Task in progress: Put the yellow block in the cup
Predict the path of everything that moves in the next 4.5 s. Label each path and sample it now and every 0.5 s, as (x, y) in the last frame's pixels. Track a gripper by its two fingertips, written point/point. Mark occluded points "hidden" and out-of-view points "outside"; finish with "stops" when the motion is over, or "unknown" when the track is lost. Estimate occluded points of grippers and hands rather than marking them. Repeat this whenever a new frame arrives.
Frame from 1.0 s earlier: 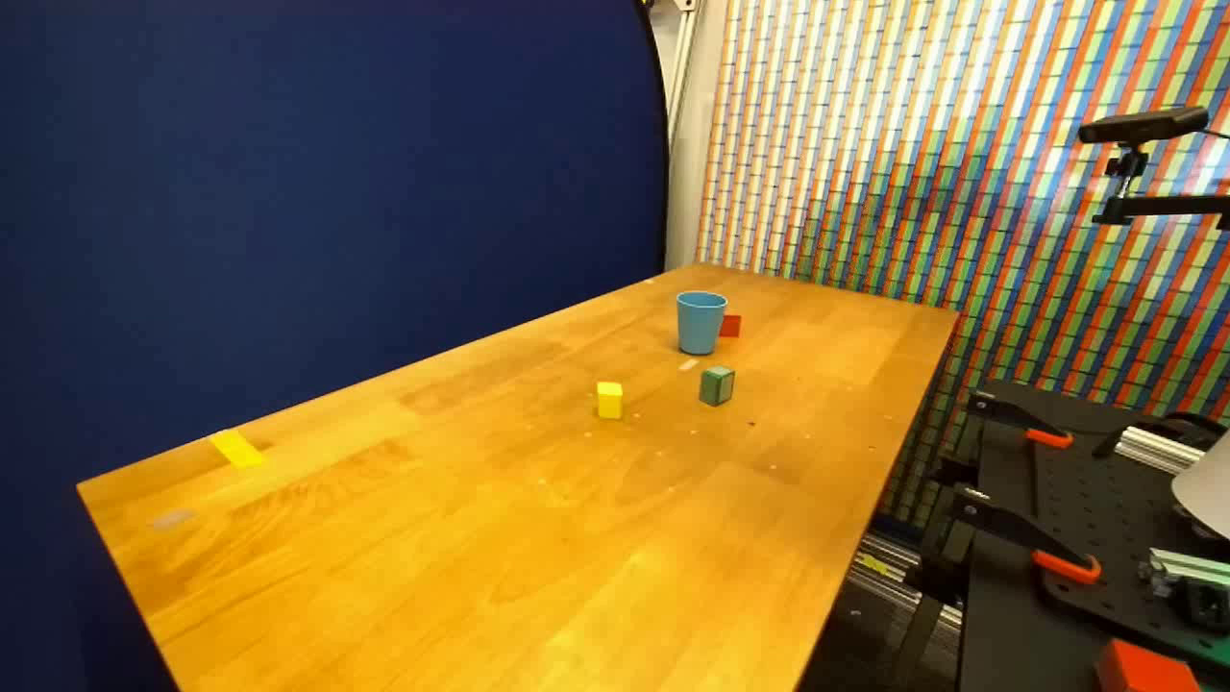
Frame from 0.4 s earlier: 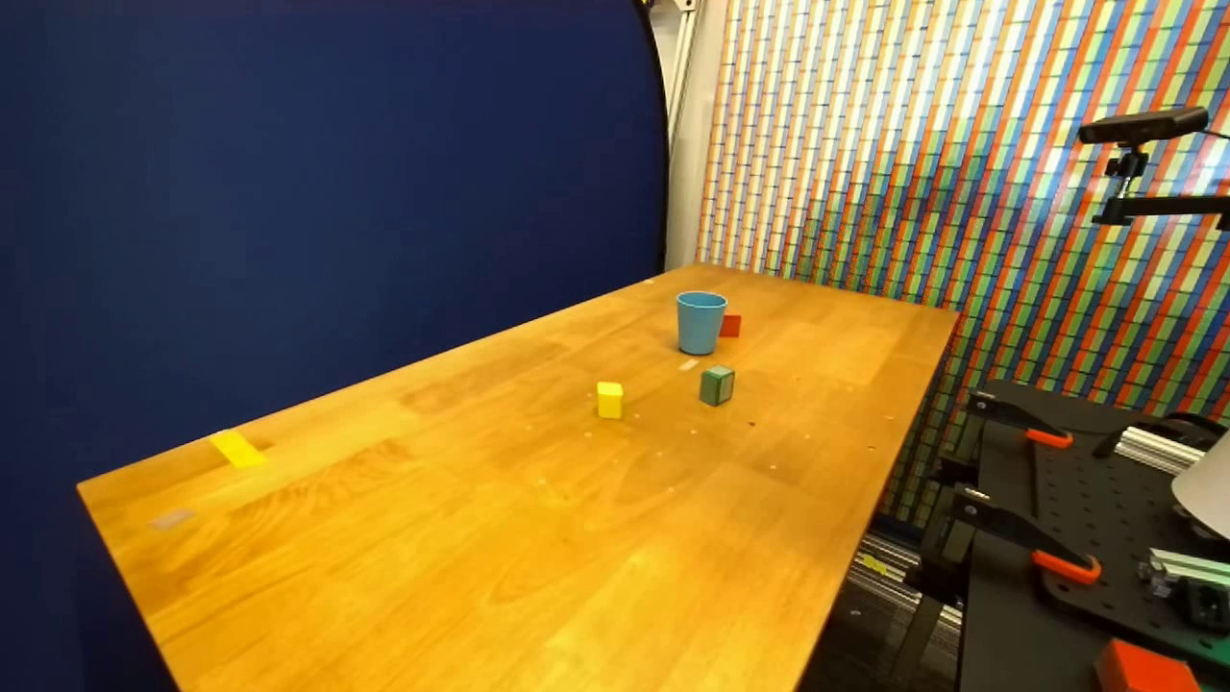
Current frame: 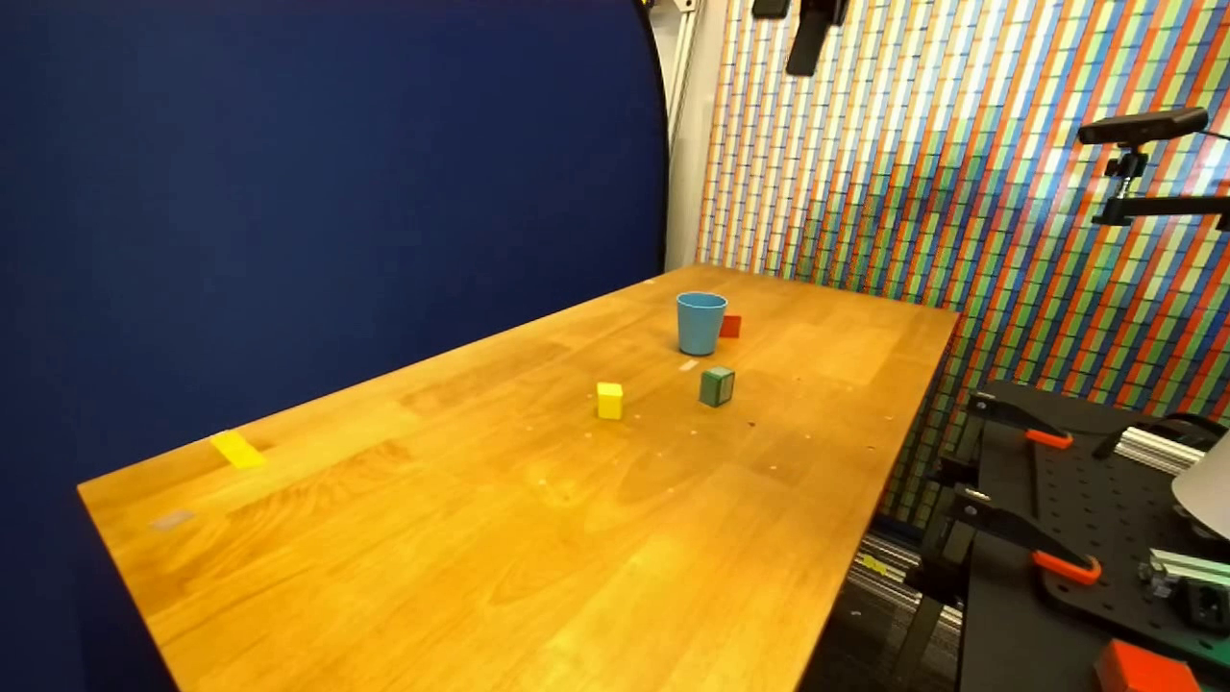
yellow block: (609, 400) (609, 400) (609, 400) (609, 400) (609, 400) (625, 373) (652, 327) (679, 282) (702, 275) hidden
gripper: (794, 77)/(766, 28) (689, 250)/(644, 242) (621, 331)/(567, 334) (630, 376)/(571, 383) (637, 406)/(585, 413) (628, 406)/(603, 409) (644, 339)/(620, 339) (689, 289)/(665, 287) (715, 287)/(692, 285) (718, 287)/(676, 282)

